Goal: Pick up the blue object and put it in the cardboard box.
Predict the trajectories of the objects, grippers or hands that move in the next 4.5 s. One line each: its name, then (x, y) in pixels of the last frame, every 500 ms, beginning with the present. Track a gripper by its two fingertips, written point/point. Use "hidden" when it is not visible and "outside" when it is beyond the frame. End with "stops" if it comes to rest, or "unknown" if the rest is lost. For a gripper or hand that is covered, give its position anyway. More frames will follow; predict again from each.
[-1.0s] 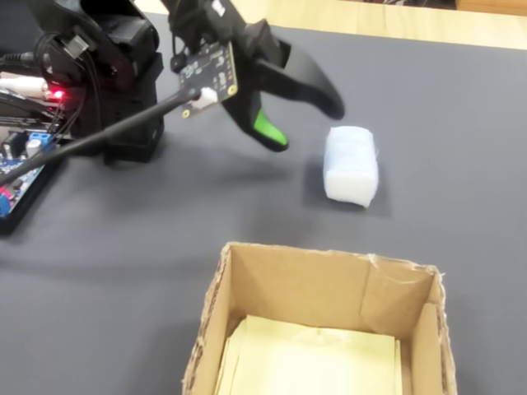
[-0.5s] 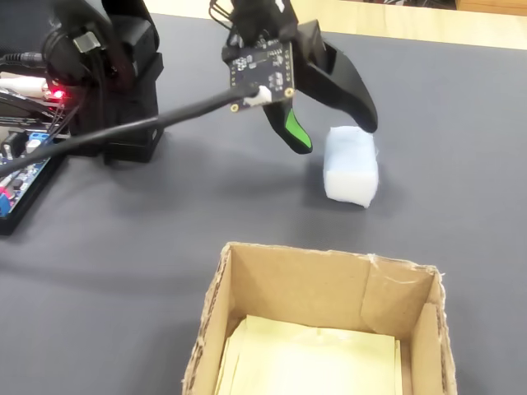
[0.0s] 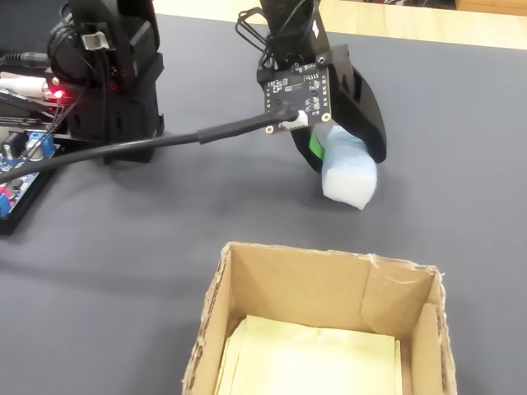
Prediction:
light blue foam block: (350, 166) (347, 164) (354, 157) (362, 151) hidden hidden hidden hidden hidden hidden
gripper: (366, 152)/(336, 159) (368, 145)/(340, 158) (363, 109)/(340, 131) (381, 114)/(362, 138) (376, 230)/(358, 238) (344, 296)/(325, 287) (421, 129)/(388, 161) (399, 57)/(370, 97) (340, 110)/(312, 138) (317, 129)/(285, 154)

